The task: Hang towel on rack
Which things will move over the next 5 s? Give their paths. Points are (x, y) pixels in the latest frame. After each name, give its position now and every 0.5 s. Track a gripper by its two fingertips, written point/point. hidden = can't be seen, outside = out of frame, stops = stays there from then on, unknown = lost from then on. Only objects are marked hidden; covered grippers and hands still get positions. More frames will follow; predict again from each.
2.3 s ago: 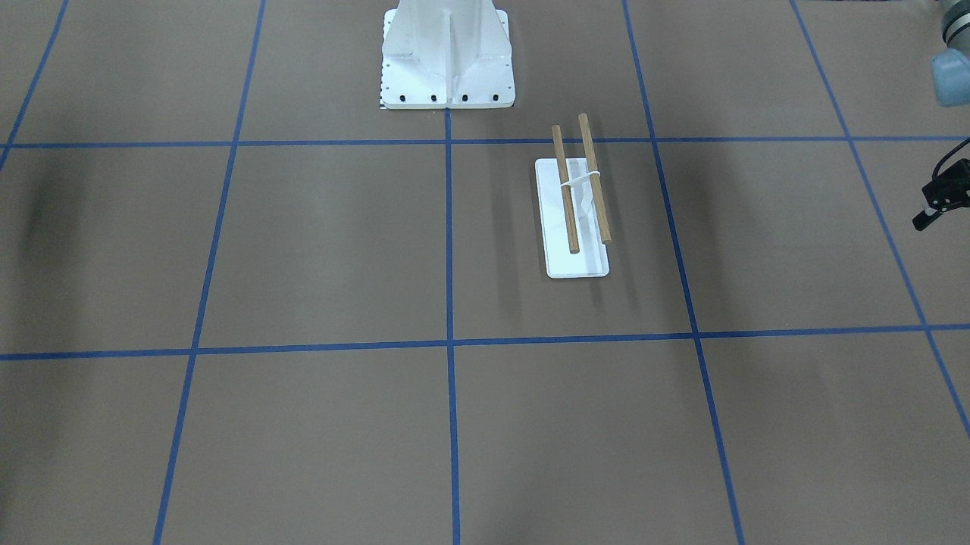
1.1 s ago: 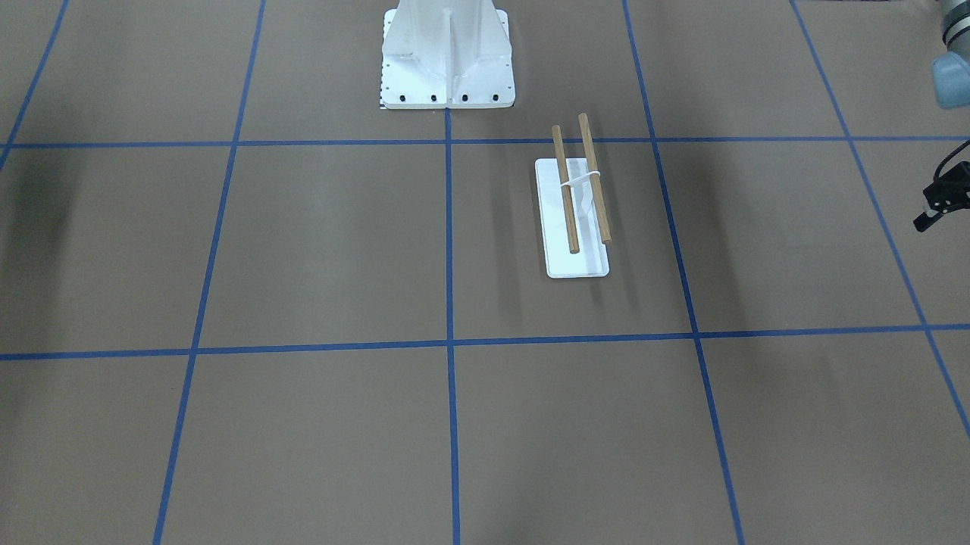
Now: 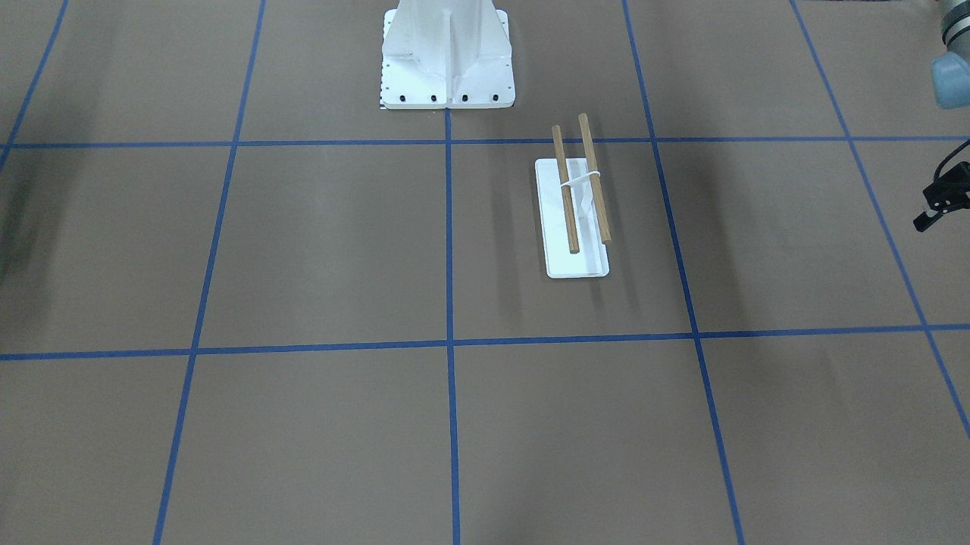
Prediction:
blue and grey towel: hidden hidden hidden hidden hidden hidden hidden hidden hidden (219, 279) (327, 269)
robot's left gripper: outside/(918, 229) outside/(918, 229) outside/(918, 230) outside/(918, 230) outside/(919, 231) outside/(919, 231) outside/(918, 231) (949, 257)/(901, 250) (907, 275)/(860, 269) (795, 285)/(755, 286) (654, 245)/(622, 258)
robot's right gripper: outside outside outside outside outside outside outside outside (8, 238)/(7, 238) (158, 183)/(158, 183) (291, 180)/(291, 180)

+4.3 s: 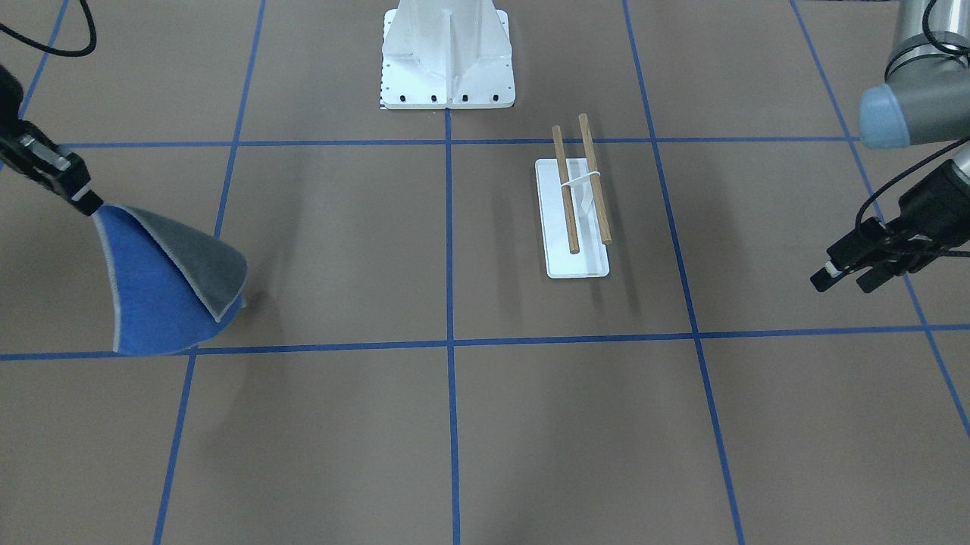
blue and grey towel: (170, 283) (277, 274) (379, 265) (402, 263) (426, 261) (435, 264) (436, 270) (436, 270) (436, 266) (436, 261) (436, 256)
robot's left gripper: (860, 287)/(816, 284) (712, 268)/(676, 275) (598, 214)/(568, 233) (538, 192)/(529, 228) (501, 197)/(502, 235) (485, 193)/(489, 232) (488, 198)/(494, 236) (490, 205)/(503, 245) (481, 210)/(502, 251) (467, 210)/(489, 249) (465, 213)/(487, 249)
robot's right gripper: (91, 208)/(91, 208) (230, 170)/(230, 170) (344, 188)/(344, 188) (393, 188)/(393, 188) (423, 181)/(423, 181) (432, 179)/(432, 179) (433, 186)/(433, 185) (436, 184)/(436, 184) (439, 181)/(439, 181) (439, 179)/(439, 179) (435, 169)/(435, 169)

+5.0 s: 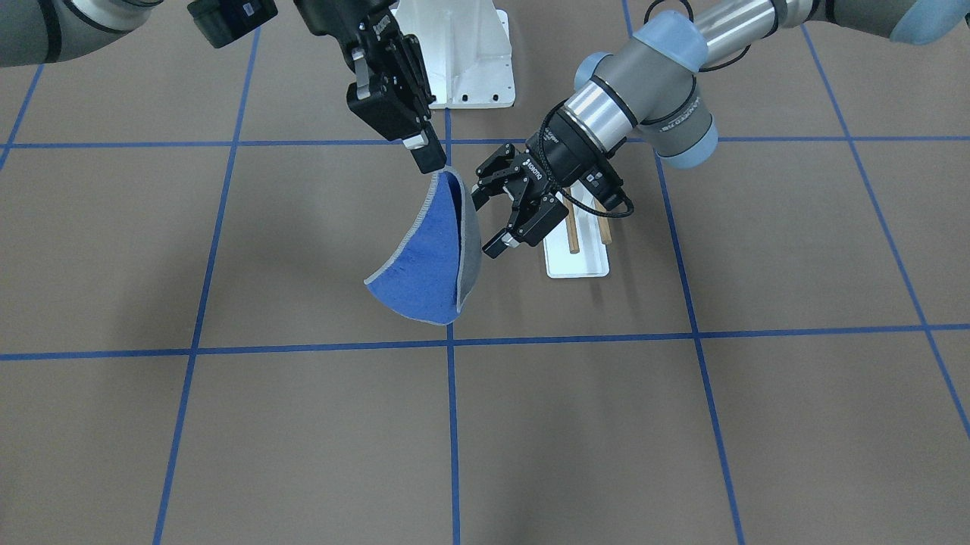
blue and grey towel: (436, 256) (431, 254) (425, 253) (420, 251) (449, 242) (479, 233) (512, 216) (549, 191) (575, 179) (591, 178) (601, 178)
robot's left gripper: (466, 213)/(487, 249) (468, 230)/(481, 249) (478, 240)/(479, 240) (481, 225)/(481, 226) (485, 201)/(485, 201) (499, 190)/(499, 190) (520, 169)/(519, 168) (575, 146)/(574, 146) (612, 141)/(612, 140) (644, 143)/(644, 142) (648, 149)/(648, 148)
robot's right gripper: (435, 169)/(435, 169) (432, 163)/(432, 162) (416, 160)/(416, 160) (364, 175)/(366, 167) (329, 197)/(334, 167) (311, 209)/(304, 181) (296, 219)/(282, 194) (285, 226)/(270, 200) (282, 231)/(268, 204) (264, 257)/(247, 227) (259, 262)/(243, 231)

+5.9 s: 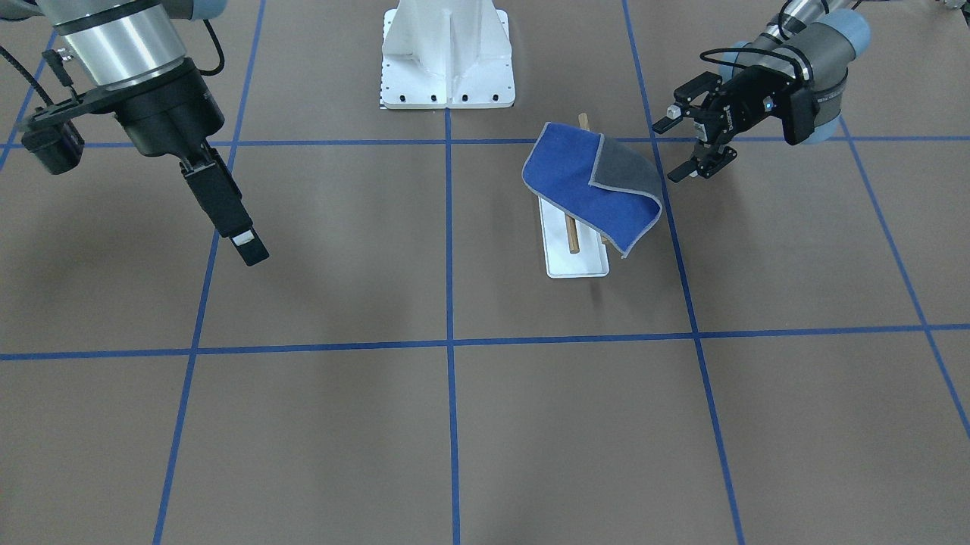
robot's left gripper: (667, 176)/(654, 136) (688, 186)/(672, 140) (726, 213)/(703, 172) (871, 263)/(833, 235) outside/(948, 269) outside outside outside outside outside outside/(965, 203)
robot's right gripper: (259, 261)/(243, 230) (256, 260)/(241, 229) (240, 264)/(225, 232) (181, 277)/(157, 247) (105, 289)/(54, 269) outside outside outside outside outside outside

